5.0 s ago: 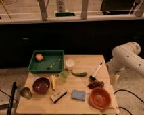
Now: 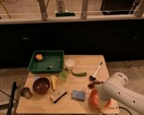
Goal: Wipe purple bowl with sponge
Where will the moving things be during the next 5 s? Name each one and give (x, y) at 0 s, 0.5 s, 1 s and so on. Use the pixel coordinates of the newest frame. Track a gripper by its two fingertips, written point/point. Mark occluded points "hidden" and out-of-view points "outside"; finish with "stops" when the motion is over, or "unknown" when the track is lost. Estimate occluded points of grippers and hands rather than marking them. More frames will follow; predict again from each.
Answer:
robot's right gripper: (100, 107)/(96, 87) (98, 109)/(94, 89) (96, 111)/(92, 91) (93, 112)/(90, 92) (90, 111)/(86, 92) (88, 110)/(85, 92) (87, 110)/(84, 92) (86, 109)/(83, 91) (83, 107)/(80, 90) (81, 105)/(78, 88) (79, 101)/(78, 93)

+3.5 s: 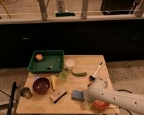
blue sponge: (79, 95) (79, 95) (79, 95) (79, 95) (77, 95) (75, 94) (73, 94) (72, 93) (70, 93) (68, 92) (67, 92)
robot's right gripper: (86, 109)/(83, 91) (83, 107)/(80, 90) (81, 105)/(78, 88) (79, 101)/(78, 93) (79, 97)/(79, 96) (79, 95)/(79, 94) (78, 93)/(78, 92) (77, 92)/(77, 91) (75, 91)/(75, 90) (74, 90)/(74, 89) (72, 89)/(72, 88)

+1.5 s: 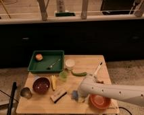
blue sponge: (79, 95) (77, 95) (75, 94) (73, 94) (72, 93) (70, 93) (68, 92) (67, 92) (65, 91) (63, 91) (61, 90)
robot's right gripper: (79, 101)/(78, 93) (79, 97)/(79, 96) (79, 95)/(79, 94) (78, 93)/(78, 92) (77, 92)/(77, 91) (75, 91)/(75, 90) (74, 90)/(74, 89) (72, 89)/(72, 88) (69, 88)/(69, 87) (65, 88)/(65, 87) (61, 88)/(60, 87)

